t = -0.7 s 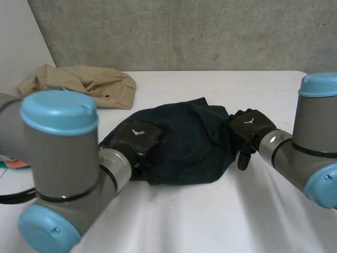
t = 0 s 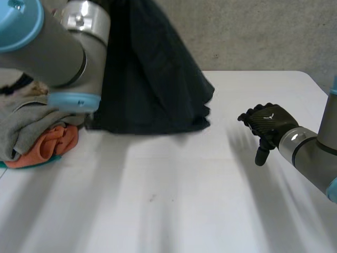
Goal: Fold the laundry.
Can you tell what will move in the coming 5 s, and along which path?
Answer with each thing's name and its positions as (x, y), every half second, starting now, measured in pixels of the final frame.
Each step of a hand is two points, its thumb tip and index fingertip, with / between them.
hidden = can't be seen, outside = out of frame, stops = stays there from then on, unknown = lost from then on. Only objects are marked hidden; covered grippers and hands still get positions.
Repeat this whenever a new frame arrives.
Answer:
dark navy shorts: (147, 74) (164, 95) (181, 117) (197, 138) (198, 120) (195, 141) (191, 140) (162, 103) (166, 122) (180, 151) (181, 147)
left robot hand: outside outside outside (161, 115)/(166, 104) (164, 106)/(172, 77) (158, 167)/(170, 119) (125, 171)/(133, 143) outside (125, 84)/(124, 41) (122, 131)/(129, 88) (120, 160)/(131, 122)
right robot hand: (260, 163)/(240, 119) (259, 164)/(244, 129) (259, 166)/(249, 140) (259, 168)/(254, 150) (265, 79)/(260, 52) (251, 137)/(242, 94) (235, 182)/(222, 150) outside (246, 84)/(248, 38) (255, 136)/(245, 96) (259, 163)/(244, 133)

